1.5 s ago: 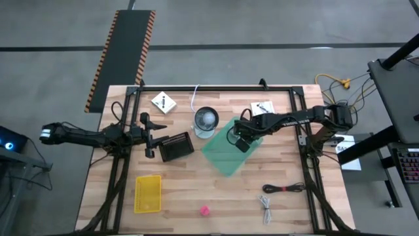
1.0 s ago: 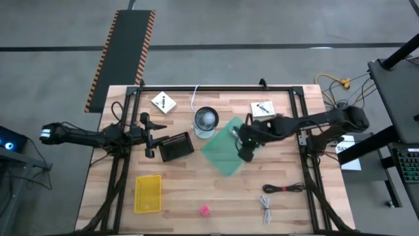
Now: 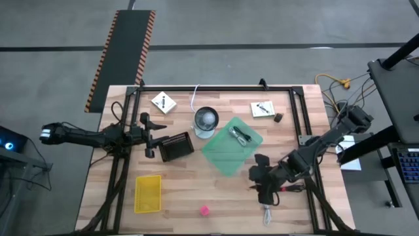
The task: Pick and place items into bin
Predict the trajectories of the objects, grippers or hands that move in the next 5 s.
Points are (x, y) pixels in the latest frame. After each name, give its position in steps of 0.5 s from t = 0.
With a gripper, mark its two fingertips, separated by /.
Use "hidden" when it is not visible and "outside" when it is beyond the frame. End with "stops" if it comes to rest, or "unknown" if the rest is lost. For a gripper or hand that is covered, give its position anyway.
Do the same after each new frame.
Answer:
white coiled cable: (266, 209) (266, 209) (266, 209) (266, 209) (266, 209) (266, 209) (267, 209) (269, 210) (270, 210) hidden (251, 195)
robot's right gripper: (250, 188)/(250, 181) (254, 196)/(257, 190) (260, 204)/(265, 199) (263, 208)/(268, 203) (264, 208)/(269, 204) (264, 207)/(270, 203) (266, 208)/(271, 204) (268, 207)/(270, 206) (268, 207)/(269, 206) (252, 203)/(253, 202) (244, 197)/(244, 196)

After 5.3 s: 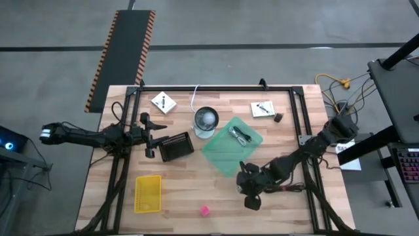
white coiled cable: (247, 188) (244, 168) (241, 148) (240, 138) (239, 138) (237, 140) (236, 142) (233, 145) stops
robot's right gripper: (241, 192)/(241, 191) (235, 175)/(235, 174) (233, 156)/(233, 155) (230, 145)/(231, 145) (230, 136)/(231, 135) (231, 136)/(231, 136) (231, 137)/(231, 136) (231, 140)/(231, 139) (230, 143)/(232, 139) (231, 148)/(231, 142) (246, 166)/(247, 161)

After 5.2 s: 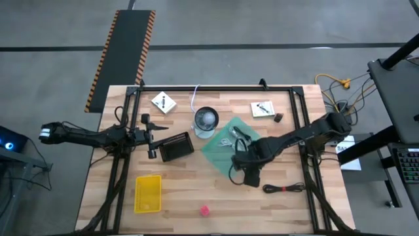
robot's right gripper: (251, 171)/(252, 166) (259, 184)/(261, 175) (264, 188)/(266, 179) (257, 191)/(258, 182) (259, 187)/(261, 178) (266, 189)/(268, 181) (267, 191)/(270, 183) (269, 191)/(272, 183) (270, 191)/(271, 184) (271, 189)/(271, 188) (264, 189)/(264, 189)

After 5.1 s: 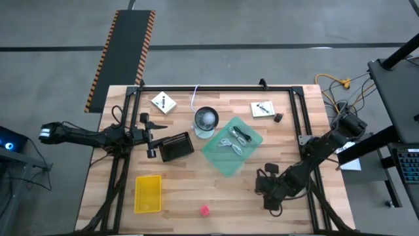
black cable with red tie: (276, 187) (261, 169) (247, 151) (238, 133) (236, 132) (237, 134) (234, 136) (230, 140) stops
robot's right gripper: (261, 189)/(261, 188) (248, 179)/(248, 179) (235, 151)/(235, 151) (227, 128)/(227, 128) (226, 129)/(226, 129) (228, 132)/(228, 132) (228, 134)/(228, 131) (228, 133)/(230, 127) (240, 125)/(243, 119) (261, 117)/(270, 113) (271, 117)/(281, 116)

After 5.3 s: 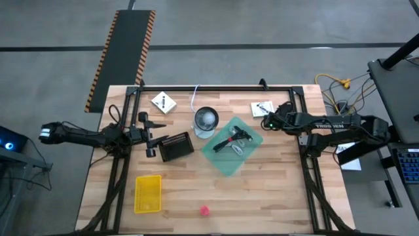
small black charger: hidden hidden hidden hidden hidden hidden hidden (247, 125) (238, 131) (229, 138) (228, 138)
robot's left gripper: (167, 126)/(168, 134) (167, 126)/(168, 134) (167, 126)/(168, 134) (167, 126)/(168, 134) (167, 126)/(168, 134) (167, 126)/(168, 134) (167, 126)/(169, 134) (167, 126)/(169, 135) (172, 130)/(175, 139) (193, 129)/(196, 141) (215, 130)/(217, 141)
robot's right gripper: (274, 116)/(284, 115) (273, 115)/(283, 116) (276, 116)/(284, 117) (277, 114)/(285, 115) (277, 116)/(284, 117) (278, 116)/(283, 117) (267, 112)/(272, 110) (248, 120)/(252, 117) (238, 137)/(240, 132) (229, 141)/(231, 135) (228, 142)/(230, 136)

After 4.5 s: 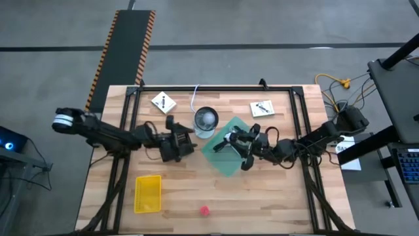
small black charger: (229, 138) (228, 138) (228, 138) (228, 138) (228, 138) (228, 138) (226, 136) (207, 136) (187, 141) (182, 148) (179, 148)
robot's left gripper: (193, 129)/(196, 141) (215, 130)/(217, 141) (224, 130)/(228, 141) (226, 131)/(228, 140) (226, 131)/(228, 138) (226, 129)/(228, 135) (222, 129)/(224, 134) (206, 132)/(207, 137) (186, 137)/(186, 142) (181, 145)/(181, 150) (183, 139)/(182, 150)
robot's right gripper: (229, 141)/(231, 135) (228, 142)/(230, 136) (228, 142)/(230, 136) (229, 141)/(230, 135) (228, 141)/(230, 135) (228, 142)/(230, 134) (231, 148)/(233, 139) (233, 152)/(235, 143) (233, 153)/(235, 144) (236, 154)/(238, 146) (236, 154)/(238, 146)

